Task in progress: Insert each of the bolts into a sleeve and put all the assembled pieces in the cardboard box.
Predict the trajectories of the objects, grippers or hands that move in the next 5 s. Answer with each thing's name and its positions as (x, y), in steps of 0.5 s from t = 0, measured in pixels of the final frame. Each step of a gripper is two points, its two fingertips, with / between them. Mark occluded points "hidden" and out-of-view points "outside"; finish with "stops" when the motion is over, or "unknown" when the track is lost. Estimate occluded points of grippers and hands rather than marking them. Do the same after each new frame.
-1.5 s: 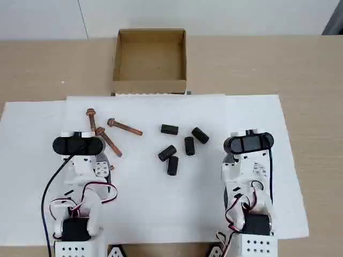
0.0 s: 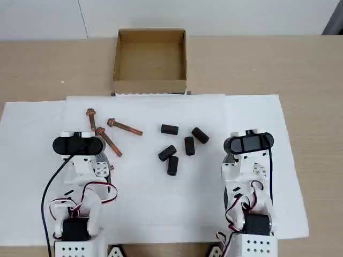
left gripper: (94, 142)/(100, 142) (96, 142)/(105, 144) (98, 141)/(109, 145) (98, 139)/(111, 145) (89, 136)/(102, 139) (80, 132)/(92, 133) (78, 122)/(90, 123) (77, 119)/(89, 120) (62, 133)/(75, 133) (68, 135)/(81, 135) (70, 136)/(83, 135)
right gripper: (232, 148)/(240, 147) (232, 148)/(240, 147) (232, 148)/(240, 147) (231, 148)/(239, 147) (230, 148)/(238, 147) (229, 148)/(237, 147) (222, 147)/(232, 145) (215, 144)/(227, 141) (208, 123)/(221, 118) (193, 133)/(206, 125) (191, 140)/(206, 130)

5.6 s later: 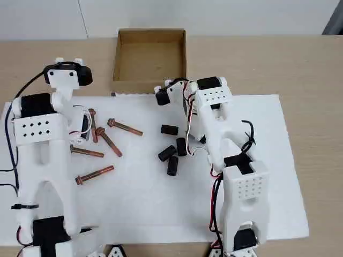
black sleeve: (200, 137) (203, 134) (231, 133) (235, 141) (235, 141) (234, 141) (234, 145) (234, 148) (234, 148) (234, 148) hidden
copper-coloured bolt: (109, 141) (109, 141) (109, 141) (109, 141) (109, 141) (109, 141) (109, 141) (109, 141) (109, 143) (109, 144) (109, 126)
left gripper: (70, 136)/(83, 135) (70, 136)/(83, 135) (86, 132)/(99, 131) (95, 131)/(107, 128) (96, 133)/(109, 126) (95, 141)/(106, 130) (95, 141)/(107, 131) (95, 141)/(108, 132) (100, 142)/(110, 136) (104, 141)/(111, 138) (103, 121)/(110, 118)
right gripper: (196, 140)/(205, 132) (197, 138)/(206, 130) (225, 135)/(234, 128) (229, 143)/(238, 135) (229, 143)/(238, 135) (229, 143)/(238, 136) (228, 147)/(238, 139) (228, 150)/(237, 143) (228, 150)/(237, 143) (228, 150)/(237, 143) (231, 145)/(241, 138)

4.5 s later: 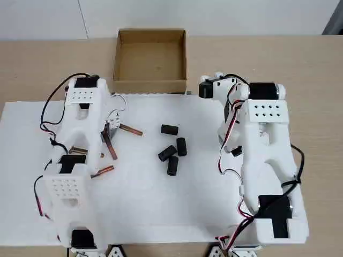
black sleeve: (234, 148) hidden hidden (232, 146) hidden hidden hidden (163, 160) (159, 163) stops
copper-coloured bolt: (109, 144) (109, 126) (111, 108) (126, 89) (128, 104) (123, 124) (118, 133) (119, 136) (137, 144) (146, 149) (154, 158)
left gripper: (104, 141)/(111, 138) (103, 121)/(110, 118) (106, 102)/(114, 100) (121, 85)/(132, 84) (121, 106)/(134, 106) (116, 124)/(129, 123) (111, 131)/(123, 127) (109, 132)/(121, 127) (126, 138)/(138, 135) (135, 143)/(147, 139) (145, 150)/(158, 149)
right gripper: (228, 150)/(237, 143) (231, 145)/(241, 138) (232, 142)/(243, 136) (228, 148)/(239, 141) (226, 168)/(238, 160) (221, 168)/(232, 160) (199, 163)/(211, 156) (158, 165)/(169, 157) (153, 166)/(164, 156) stops

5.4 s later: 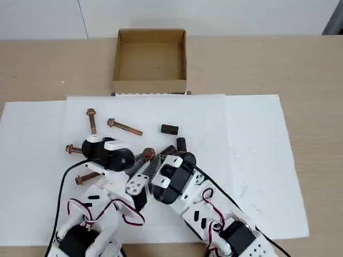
black sleeve: (158, 165) (158, 164) (170, 159) (182, 154) hidden hidden hidden hidden hidden hidden hidden
copper-coloured bolt: (155, 162) (154, 160) (168, 156) (181, 152) hidden hidden hidden hidden hidden hidden hidden
left gripper: (146, 155)/(159, 155) (141, 145)/(160, 150) (124, 144)/(138, 148) (106, 143)/(117, 146) (101, 151)/(110, 153) (103, 157)/(111, 159) stops
right gripper: (152, 167)/(163, 157) (152, 165)/(164, 156) (162, 159)/(175, 151) (172, 153)/(186, 146) (177, 131)/(190, 125) (166, 85)/(178, 79) (153, 60)/(164, 54) (150, 60)/(163, 52) (155, 65)/(171, 58) (166, 85)/(181, 80) (176, 105)/(191, 101)

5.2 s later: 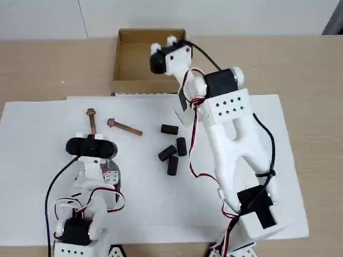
black sleeve: (182, 147) (182, 147) (182, 147) (182, 147) (181, 145) (180, 140) hidden hidden hidden (229, 167) (229, 164)
left gripper: (103, 157)/(111, 159) (103, 157)/(111, 159) (103, 157)/(111, 159) (103, 157)/(111, 159) (103, 157)/(111, 159) (102, 155)/(110, 157) (96, 144)/(106, 145) (90, 133)/(102, 133) (87, 123)/(100, 123) (85, 114)/(98, 113) (86, 117)/(97, 116)
right gripper: (181, 114)/(196, 110) (177, 138)/(192, 134) (173, 144)/(188, 139) (172, 146)/(187, 141) (175, 146)/(186, 141) (178, 142)/(189, 138) (199, 152)/(211, 148) (220, 162)/(233, 159) (221, 166)/(234, 163) (222, 170)/(236, 167) (222, 167)/(235, 164)

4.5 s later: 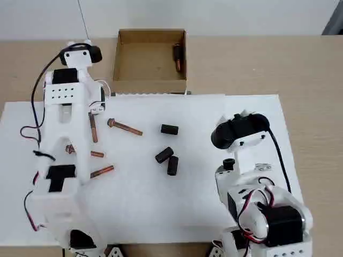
black sleeve: (229, 167) (229, 164) (228, 162) (232, 162) (239, 163) (247, 172) hidden hidden (170, 157) (153, 168) (154, 168)
copper-coloured bolt: (93, 125) (92, 125) (92, 125) (103, 114) (121, 97) (118, 114) (110, 124) (109, 136) (114, 143) (127, 146) (138, 147)
left gripper: (85, 114)/(98, 113) (86, 117)/(97, 116) (86, 120)/(96, 119) (98, 110)/(107, 109) (116, 91)/(126, 92) (113, 104)/(124, 105) (105, 117)/(117, 117) (102, 131)/(113, 128) (103, 137)/(114, 132) (117, 140)/(128, 135) (128, 139)/(139, 135)
right gripper: (222, 170)/(236, 167) (222, 167)/(235, 164) (221, 164)/(234, 161) (225, 164)/(238, 161) (232, 166)/(245, 162) (237, 168)/(253, 165) (230, 159)/(245, 156) (198, 153)/(212, 148) (162, 161)/(175, 154) (146, 171)/(159, 162) (147, 170)/(160, 160)

